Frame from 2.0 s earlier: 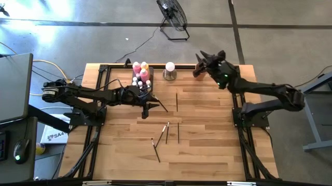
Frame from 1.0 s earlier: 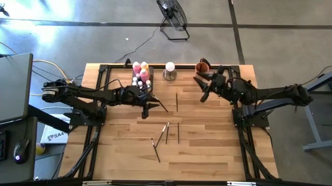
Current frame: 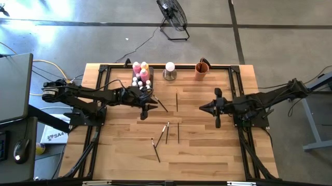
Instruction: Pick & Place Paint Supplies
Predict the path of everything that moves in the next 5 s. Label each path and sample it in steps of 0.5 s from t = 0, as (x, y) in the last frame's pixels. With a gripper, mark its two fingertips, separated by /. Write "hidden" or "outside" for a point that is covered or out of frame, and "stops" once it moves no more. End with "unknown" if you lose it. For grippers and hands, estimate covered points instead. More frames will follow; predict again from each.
robot's left gripper: (158, 104)/(158, 107) (158, 103)/(158, 107) (158, 104)/(158, 107) (158, 105)/(158, 108) (158, 105)/(158, 108) (158, 105)/(158, 108) (159, 93)/(160, 96) (161, 95)/(161, 98) (164, 101)/(164, 104) (167, 105)/(165, 109) (164, 105)/(162, 108)
robot's right gripper: (200, 108)/(200, 108) (207, 110)/(207, 110) stops

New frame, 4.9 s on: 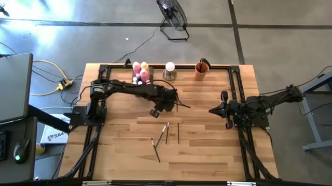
black paintbrush with white bristles: hidden hidden hidden (165, 101) (165, 101) (165, 100) (165, 100) (170, 104) (173, 115) stops
thin black paintbrush: (177, 101) (177, 101) (177, 101) (177, 101) (177, 101) (177, 101) (177, 101) (178, 101) (182, 101) (184, 101) (185, 101)
robot's left gripper: (165, 105)/(163, 107) (164, 106)/(162, 109) (166, 107)/(165, 109) (167, 100)/(167, 100) (166, 95)/(166, 96) (165, 94)/(163, 96) (164, 96)/(162, 99) (164, 103)/(164, 104) (167, 114)/(167, 114) (168, 115)/(167, 115) (169, 112)/(168, 115)

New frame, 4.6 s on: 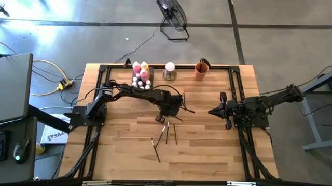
robot's left gripper: (168, 115)/(167, 115) (169, 111)/(168, 114) (175, 102)/(173, 105) (164, 104)/(163, 107) (163, 110)/(163, 110) (167, 105)/(167, 105) (165, 107)/(165, 107) (165, 110)/(165, 110) (165, 110)/(165, 110) (165, 107)/(165, 109) (165, 104)/(164, 108)

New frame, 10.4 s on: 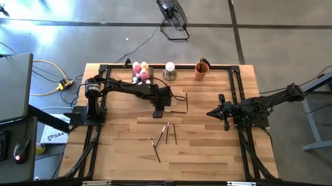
black paintbrush with white bristles: (176, 112) (176, 112) (176, 112) (176, 112) (176, 112) (175, 112) (175, 112) (175, 113) (180, 103) (185, 94) (186, 92)
robot's left gripper: (164, 107)/(163, 110) (163, 109)/(163, 111) (164, 110)/(164, 113) (164, 111)/(163, 113) (163, 111)/(163, 113) (163, 112)/(163, 112) (163, 112)/(163, 112) (163, 112)/(163, 112) (169, 102)/(169, 102) (173, 89)/(173, 89) (174, 85)/(174, 85)
robot's right gripper: (207, 114)/(207, 114) (207, 114)/(207, 114) (207, 114)/(207, 114) (207, 114)/(207, 114) (207, 114)/(207, 114) (207, 114)/(207, 114) (207, 114)/(207, 114) (207, 114)/(207, 114) (207, 114)/(207, 114) (207, 111)/(207, 111) (200, 105)/(200, 105)

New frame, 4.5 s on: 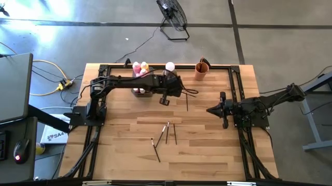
black paintbrush with white bristles: (185, 94) (186, 92) (187, 90) (188, 90) (189, 93) (190, 96) (192, 100) (194, 103) (195, 106) (196, 107) (194, 103)
robot's left gripper: (173, 89)/(173, 89) (174, 85)/(174, 85) (176, 82)/(176, 82) (176, 81)/(176, 81) (175, 83)/(175, 83) (179, 86)/(179, 86) (181, 90)/(181, 90) (186, 97)/(186, 97) stops
robot's right gripper: (207, 111)/(207, 111) (200, 105)/(200, 105) (193, 100)/(193, 100) (189, 95)/(190, 94) (194, 92)/(196, 89) (196, 98)/(196, 95) (196, 102)/(196, 99) (193, 108)/(193, 104) (189, 106)/(189, 102) (188, 103)/(188, 102) (188, 103)/(188, 103)

